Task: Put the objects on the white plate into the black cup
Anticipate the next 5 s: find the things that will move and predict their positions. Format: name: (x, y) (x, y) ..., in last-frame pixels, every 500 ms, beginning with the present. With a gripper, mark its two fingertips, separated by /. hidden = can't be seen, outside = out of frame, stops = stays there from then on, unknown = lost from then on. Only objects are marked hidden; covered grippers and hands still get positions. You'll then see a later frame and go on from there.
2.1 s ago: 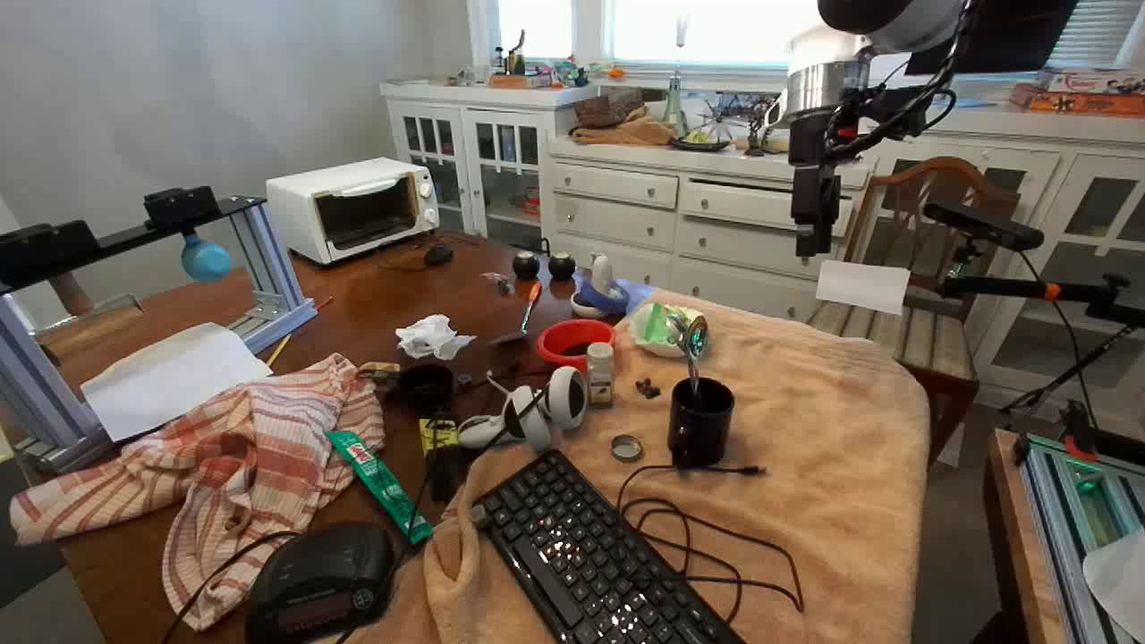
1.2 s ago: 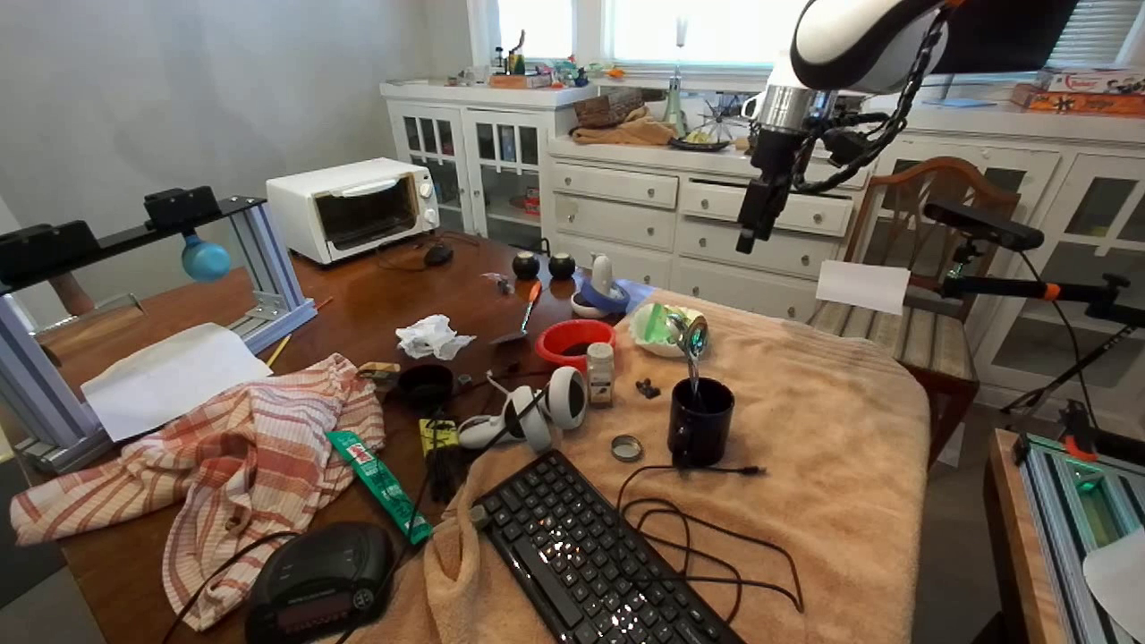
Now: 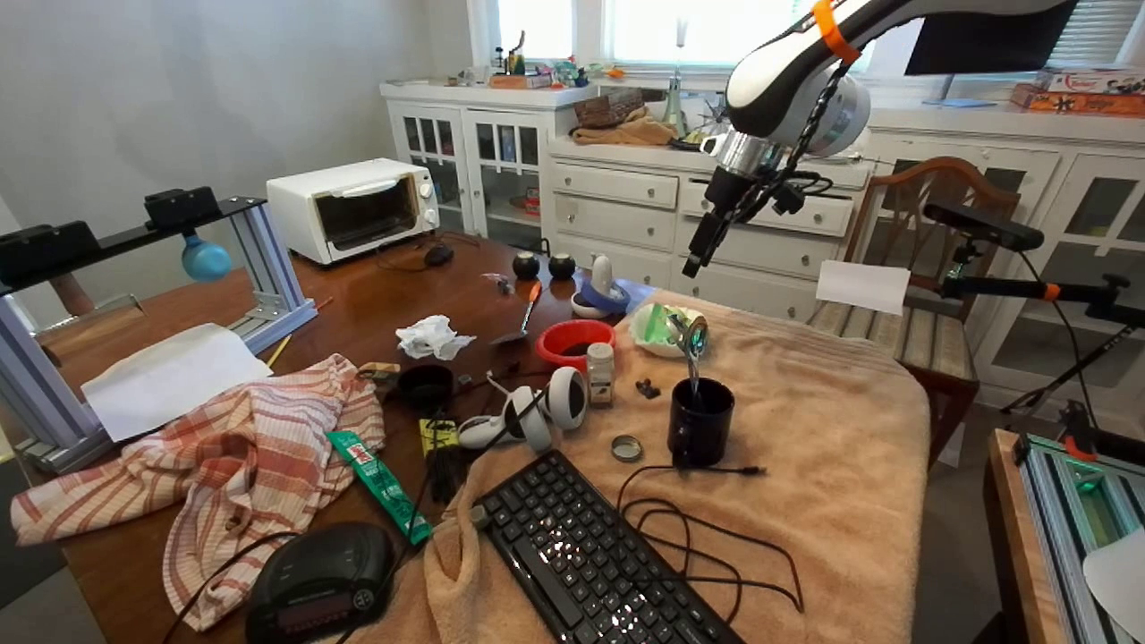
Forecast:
green packet: (664, 326) (664, 326) (664, 326) (662, 327) (659, 329) (655, 321) (649, 296) (643, 264) (656, 264) (679, 280) (701, 294)
gripper: (701, 265)/(690, 276) (704, 281)/(694, 292) (689, 300)/(681, 310) (676, 313)/(670, 321) (669, 316)/(667, 318) (664, 314)/(664, 314) (646, 265)/(646, 265) (648, 237)/(648, 237) (650, 240)/(650, 240) (661, 258)/(661, 258) (707, 271)/(707, 271)

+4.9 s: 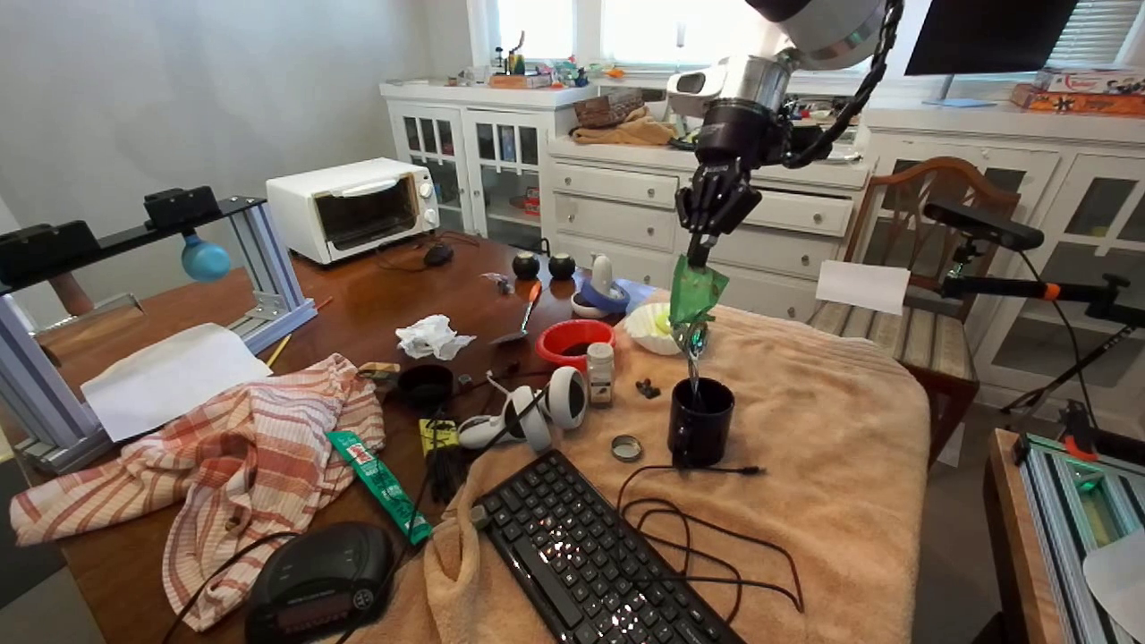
green packet: (696, 292) (712, 301) (710, 313) (697, 326) (692, 330) (689, 337) (709, 361) (713, 372) (709, 382) (707, 397) (707, 414)
gripper: (695, 267)/(696, 268) (711, 274)/(711, 274) (707, 285)/(708, 285) (691, 305)/(691, 305) (686, 299)/(686, 300) (681, 315)/(681, 316) (703, 342)/(703, 342) (710, 350)/(710, 350) (696, 358)/(696, 358) (693, 386)/(693, 386) (705, 410)/(705, 410)

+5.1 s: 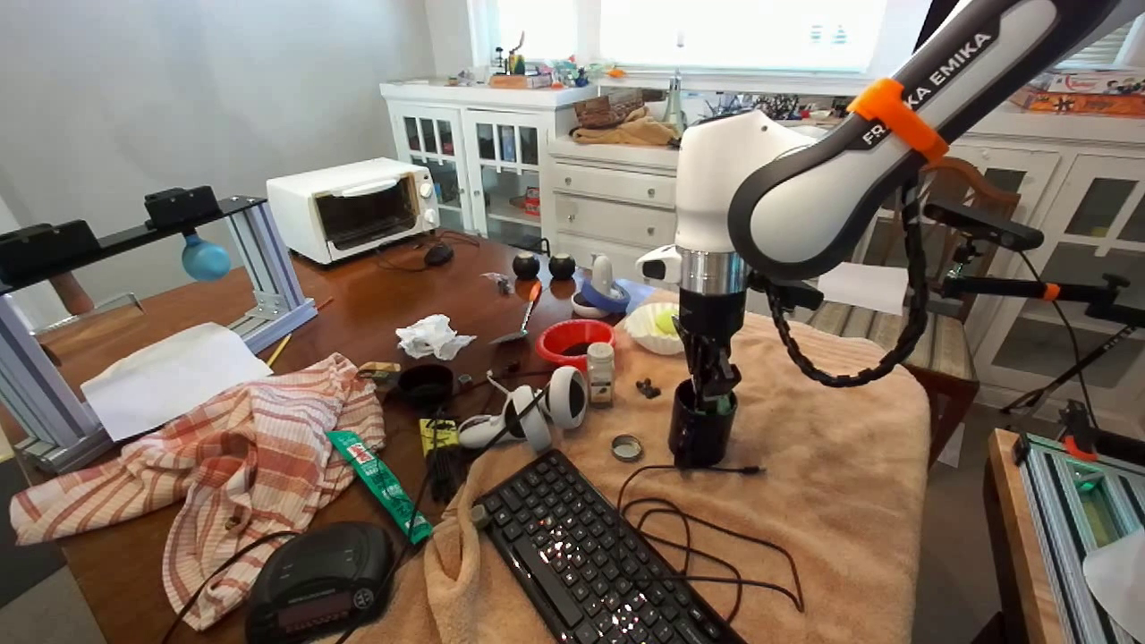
green packet: (707, 417) (705, 407) (703, 392) (703, 392) (703, 392) (703, 392) (703, 393) (704, 396) (706, 403) stops
gripper: (705, 410)/(706, 411) (693, 387)/(704, 403) (682, 334)/(710, 371) (718, 347)/(748, 373) (730, 348)/(760, 374) (718, 347)/(750, 374) (696, 354)/(724, 378) (694, 372)/(706, 382) (704, 386)/(710, 390) (712, 401)/(718, 405) (697, 381)/(717, 397)

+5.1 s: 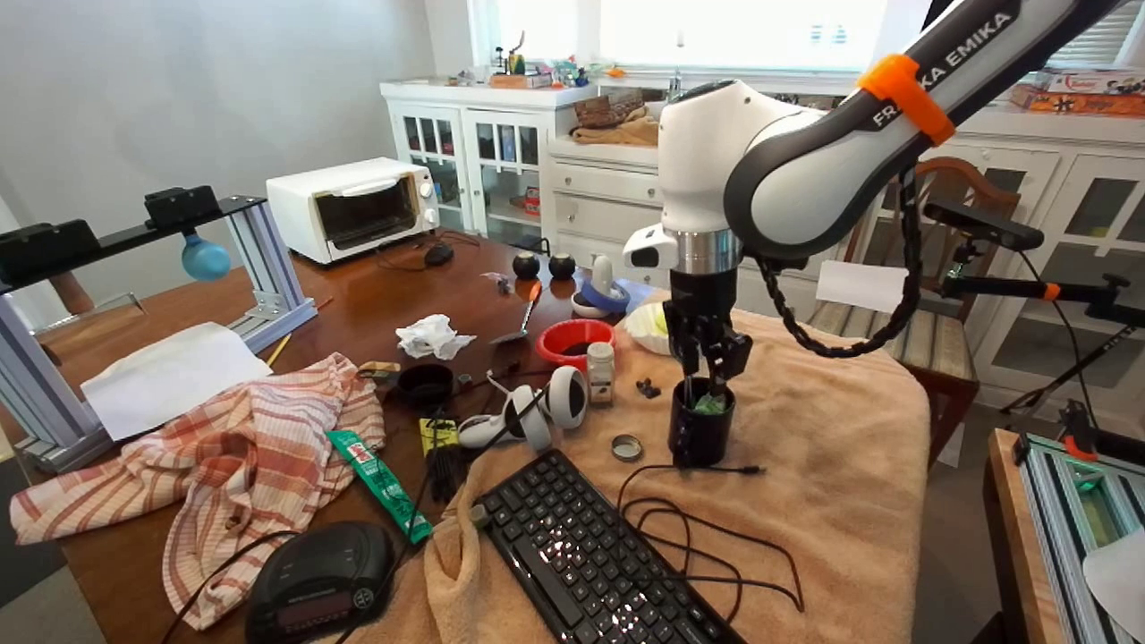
gripper: (692, 373)/(716, 392) (669, 297)/(704, 335) (690, 264)/(711, 299) (691, 265)/(711, 300) (691, 259)/(706, 294) (723, 240)/(713, 264) (727, 249)/(709, 270) (713, 272)/(679, 286) (713, 298)/(670, 306) (709, 319)/(663, 322) (706, 316)/(661, 321)

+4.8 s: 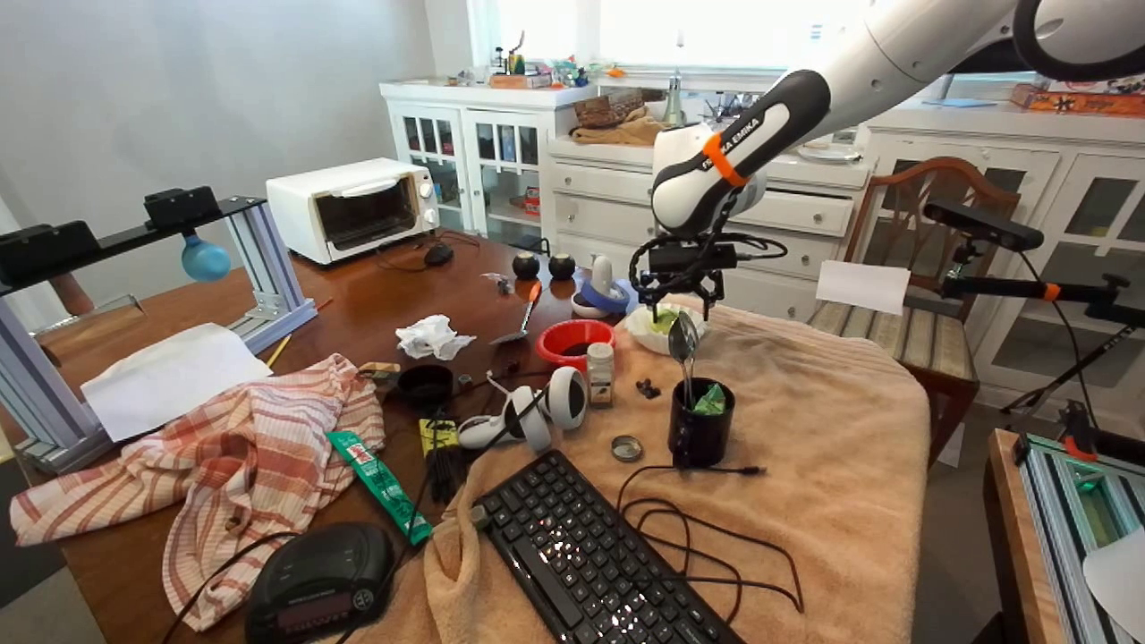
green lime: (667, 324) (667, 324) (667, 324) (667, 324) (668, 324) (669, 322) (660, 315) (675, 306) (681, 305) (688, 320) (699, 327)
gripper: (704, 318)/(658, 321) (708, 316)/(664, 323) (706, 317)/(663, 325) (698, 310)/(656, 317) (696, 321)/(657, 328) (688, 326)/(659, 331) (670, 312)/(640, 315) (689, 308)/(655, 306) (700, 308)/(665, 306) (699, 343)/(662, 345) (715, 328)/(676, 327)

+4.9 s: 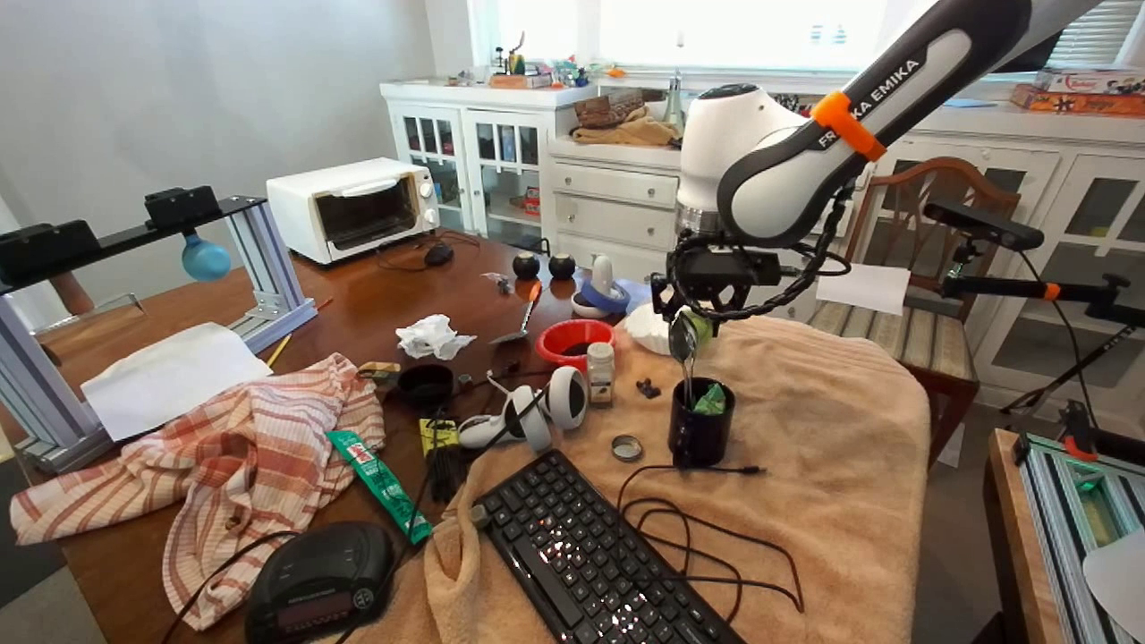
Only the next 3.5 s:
green lime: (696, 326) (708, 331) (710, 333) (710, 344) (708, 354) stops
gripper: (711, 334)/(673, 333) (728, 336)/(688, 333) (729, 338)/(689, 334) (730, 352)/(690, 346) (729, 364)/(690, 357) (724, 367)/(685, 361) (728, 365)/(673, 356) (728, 347)/(670, 337)

